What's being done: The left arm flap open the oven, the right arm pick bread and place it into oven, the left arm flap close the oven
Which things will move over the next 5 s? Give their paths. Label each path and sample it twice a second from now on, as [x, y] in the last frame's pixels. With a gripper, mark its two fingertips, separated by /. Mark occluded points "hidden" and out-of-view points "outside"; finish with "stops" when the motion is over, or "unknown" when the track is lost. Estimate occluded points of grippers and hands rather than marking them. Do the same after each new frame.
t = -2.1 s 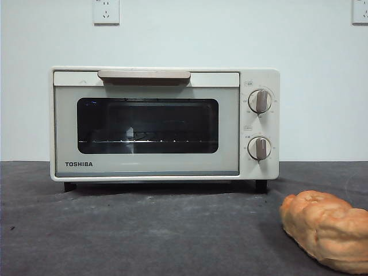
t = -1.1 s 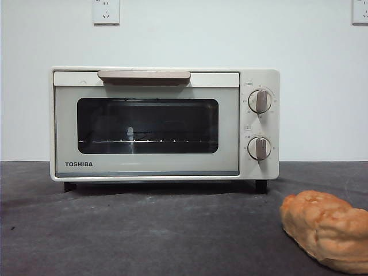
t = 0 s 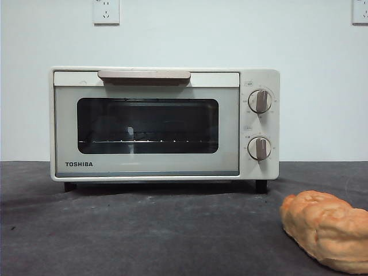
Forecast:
golden bread loaf: [330, 231] [330, 231] [330, 231] [328, 219] [326, 200] [327, 101] [327, 39] [328, 35] stops
oven door with glass window: [147, 123] [147, 123] [147, 123] [147, 123] [147, 123] [147, 123] [147, 123] [147, 123] [147, 123] [144, 124] [139, 146]
left gripper: outside outside outside outside outside [62, 7]/[66, 2] [117, 38]/[121, 33] [132, 66]/[137, 64] [138, 71]/[144, 70] [152, 79]/[157, 76] [143, 108]/[150, 105]
right gripper: outside [355, 26]/[367, 41] [307, 167]/[364, 183] [291, 190]/[343, 194] [294, 187]/[333, 185] [296, 93]/[340, 84] [299, 35]/[343, 24] [301, 31]/[345, 19] stops

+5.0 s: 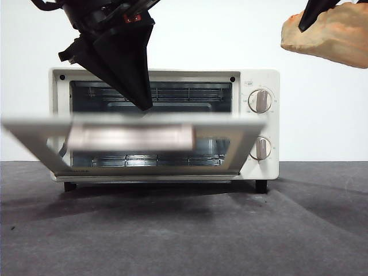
golden bread loaf: [328, 35] [326, 37] [259, 71] [190, 102] [163, 122] [160, 131] [157, 134] stops
oven door with glass window: [139, 144] [139, 191] stops
left gripper: [144, 109]/[151, 106] [129, 85]/[136, 82] [2, 52]/[8, 49] outside outside outside outside outside outside outside [5, 155]/[11, 151]
right gripper: [301, 30]/[346, 19] [299, 32]/[343, 21] [233, 62]/[272, 59] [171, 93]/[206, 95] [150, 110]/[180, 115] [143, 123]/[182, 131] [142, 87]/[188, 100] [187, 11]/[232, 33] [229, 0]/[263, 23] [238, 0]/[269, 25] [243, 0]/[274, 29]

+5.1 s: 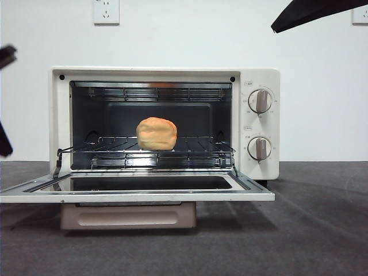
golden bread loaf: [156, 134] [156, 134] [158, 131] [160, 123] [161, 128] stops
oven door with glass window: [139, 191] [139, 191] [139, 181] [142, 134] [147, 123] stops
left gripper: [5, 155]/[11, 151] [17, 206]/[24, 202] [28, 204]/[34, 199] [47, 165]/[51, 160] [62, 127]/[64, 122] [59, 91]/[61, 87] [39, 45]/[42, 40] outside outside outside outside
right gripper: [243, 0]/[274, 30] [243, 0]/[273, 29] [243, 0]/[273, 29] [243, 0]/[273, 29] [243, 0]/[274, 29] [244, 0]/[275, 29] [243, 0]/[273, 25] [243, 0]/[273, 21] [244, 0]/[274, 22] [253, 2]/[259, 9] [254, 2]/[259, 8]

